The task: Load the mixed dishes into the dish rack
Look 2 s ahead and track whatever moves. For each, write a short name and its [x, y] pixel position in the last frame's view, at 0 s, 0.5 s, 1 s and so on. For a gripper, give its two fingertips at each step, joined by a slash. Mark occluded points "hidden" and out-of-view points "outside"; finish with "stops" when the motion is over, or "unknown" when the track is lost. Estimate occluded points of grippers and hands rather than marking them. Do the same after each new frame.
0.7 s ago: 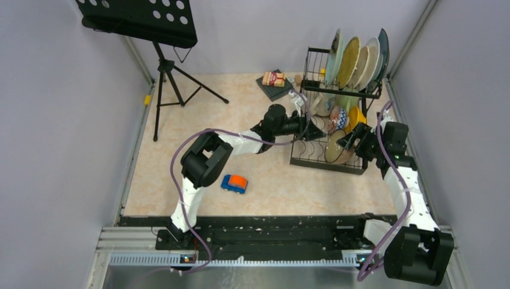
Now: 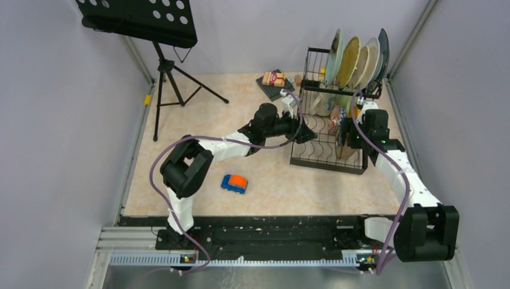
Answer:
robot's left gripper: [308, 130]/[317, 135] [303, 129]/[312, 133] [290, 126]/[302, 133] [267, 121]/[281, 127] [227, 117]/[248, 115]
robot's right gripper: [339, 138]/[356, 139] [334, 139]/[351, 140] [334, 138]/[354, 142] [345, 124]/[367, 130] [337, 118]/[356, 123]

